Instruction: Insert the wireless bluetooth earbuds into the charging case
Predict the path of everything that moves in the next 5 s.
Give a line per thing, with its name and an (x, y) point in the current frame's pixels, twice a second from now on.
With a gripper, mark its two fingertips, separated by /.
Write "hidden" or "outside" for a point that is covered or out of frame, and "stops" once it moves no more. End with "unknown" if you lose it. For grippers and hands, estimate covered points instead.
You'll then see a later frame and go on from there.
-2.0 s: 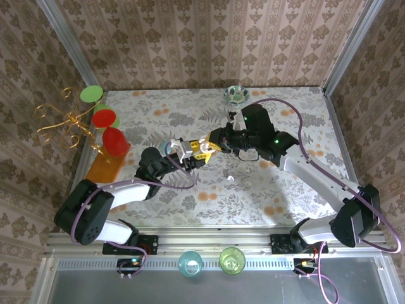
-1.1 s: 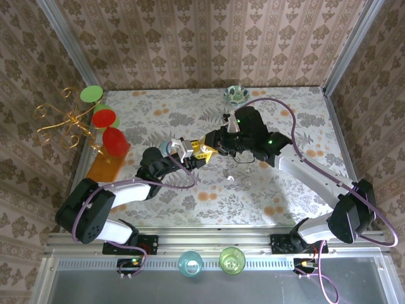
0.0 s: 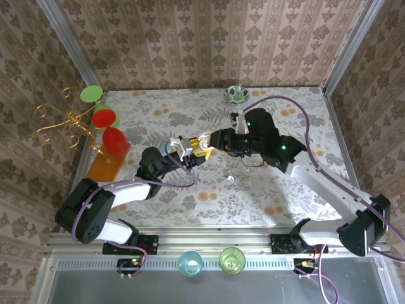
robot's right gripper: (208, 141)/(215, 145) (244, 158)/(254, 160) (245, 175)/(253, 176) (242, 182)/(249, 184) (242, 183)/(249, 186) (244, 176)/(252, 179) (249, 174)/(257, 175) (248, 174)/(257, 174) (243, 174)/(254, 173) (245, 181)/(255, 182) (249, 180)/(257, 179)

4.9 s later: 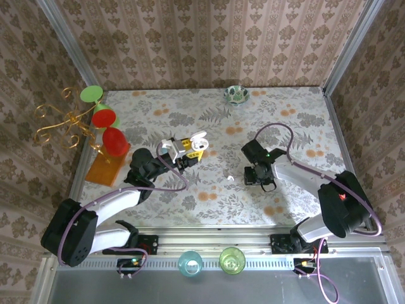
pale pink charging case: (199, 141) (199, 141) (198, 140) (198, 140) (198, 140) (200, 144) (201, 148) stops
robot's left gripper: (198, 143)/(202, 150) (197, 143)/(201, 149) (197, 142)/(200, 149) (197, 142)/(200, 149) (196, 142)/(200, 149) (199, 145)/(202, 152) (201, 149)/(203, 157) stops
robot's right gripper: (249, 181)/(258, 180) (248, 182)/(255, 181) (248, 183)/(253, 181) (250, 185)/(255, 183) (248, 179)/(252, 178) (225, 161)/(228, 160) (209, 151)/(211, 150) (209, 147)/(212, 146) (208, 151)/(211, 151) (209, 153)/(213, 152) (212, 151)/(215, 151)

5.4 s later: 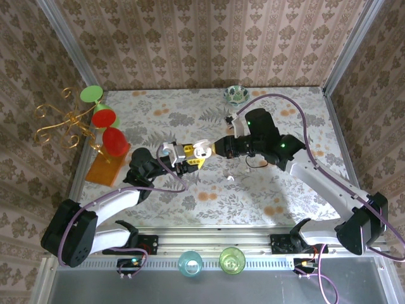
pale pink charging case: (202, 149) (202, 149) (202, 149) (202, 150) (201, 148) (198, 144) (199, 144) (215, 139) (221, 138) (227, 136) (229, 136)
robot's left gripper: (201, 150)/(204, 158) (201, 150)/(204, 158) (202, 149)/(204, 157) (201, 149)/(204, 157) (199, 146)/(202, 153) (198, 143)/(202, 150) (197, 140)/(204, 155) (192, 142)/(204, 164) (188, 148)/(201, 168) (180, 145)/(197, 162) (166, 139)/(187, 147)
robot's right gripper: (213, 148)/(214, 148) (209, 148)/(212, 148) (208, 140)/(219, 138) (203, 140)/(215, 140) (204, 142)/(211, 147) (199, 146)/(201, 150) (202, 147)/(203, 149) (216, 140)/(218, 142) (223, 140)/(225, 142) (228, 137)/(239, 142) (242, 146)/(258, 149)

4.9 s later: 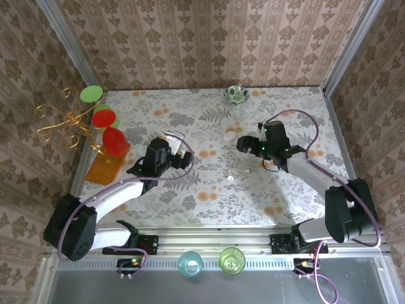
blue charging case: hidden hidden hidden hidden hidden hidden (209, 152) (222, 160) (225, 159) (224, 151) (223, 137)
robot's left gripper: (169, 140)/(189, 150) (160, 142)/(180, 145) (158, 150)/(171, 150) (159, 152)/(169, 151) (161, 151)/(167, 151) (177, 152)/(183, 154) (204, 155)/(209, 158) (217, 161)/(220, 166) (220, 161)/(223, 166) (215, 147)/(223, 164) (217, 134)/(225, 151)
robot's right gripper: (240, 143)/(256, 147) (243, 147)/(260, 150) (243, 148)/(259, 151) (242, 149)/(259, 152) (242, 148)/(258, 150) (239, 149)/(253, 152) (231, 149)/(240, 156) (227, 150)/(233, 159) (226, 155)/(228, 158) (227, 144)/(227, 147) (228, 132)/(227, 135)

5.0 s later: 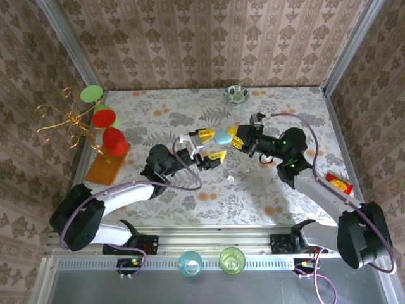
blue charging case: (223, 137) (222, 137) (220, 138) (220, 138) (221, 138) (220, 143) (221, 147) (222, 151) (222, 154) (222, 155) (213, 150)
robot's left gripper: (217, 134)/(225, 151) (219, 132)/(225, 145) (220, 133)/(225, 146) (221, 135)/(225, 144) (221, 137)/(225, 145) (220, 141)/(223, 148) (222, 149)/(224, 156) (223, 150)/(224, 158) (223, 156)/(224, 164) (222, 158)/(224, 165) (213, 152)/(216, 159)
robot's right gripper: (228, 132)/(227, 135) (225, 133)/(224, 136) (225, 133)/(224, 136) (225, 133)/(224, 136) (225, 133)/(224, 138) (230, 135)/(233, 139) (224, 159)/(234, 147) (225, 155)/(236, 144) (226, 151)/(238, 142) (226, 148)/(238, 140) (239, 141)/(252, 135)

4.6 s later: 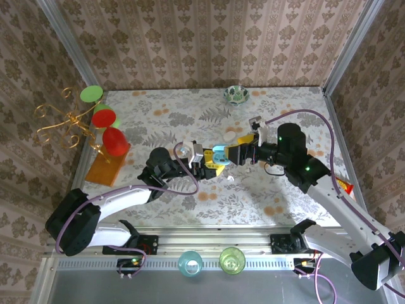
blue charging case: (221, 155) (210, 149) (205, 148) (202, 148) (201, 148) (200, 148) (199, 148) (200, 149) (200, 149) (196, 147) (195, 148)
blue earbud: (182, 151) hidden hidden hidden hidden hidden hidden (221, 169) (225, 174) (227, 176) hidden
robot's left gripper: (222, 157)/(223, 165) (212, 151)/(214, 158) (205, 150)/(208, 157) (204, 150)/(207, 158) (202, 151)/(205, 158) (201, 150)/(204, 158) (201, 151)/(204, 158) (201, 151)/(204, 159) (201, 151)/(204, 159) (197, 149)/(200, 156) (196, 150)/(199, 158)
robot's right gripper: (225, 148)/(237, 140) (239, 139)/(253, 135) (218, 153)/(232, 154) (188, 149)/(199, 148) (177, 149)/(186, 147) (176, 151)/(183, 148) (181, 151)/(184, 150) (211, 161)/(215, 160) (225, 168)/(231, 165) (228, 168)/(238, 164) (227, 165)/(237, 162)

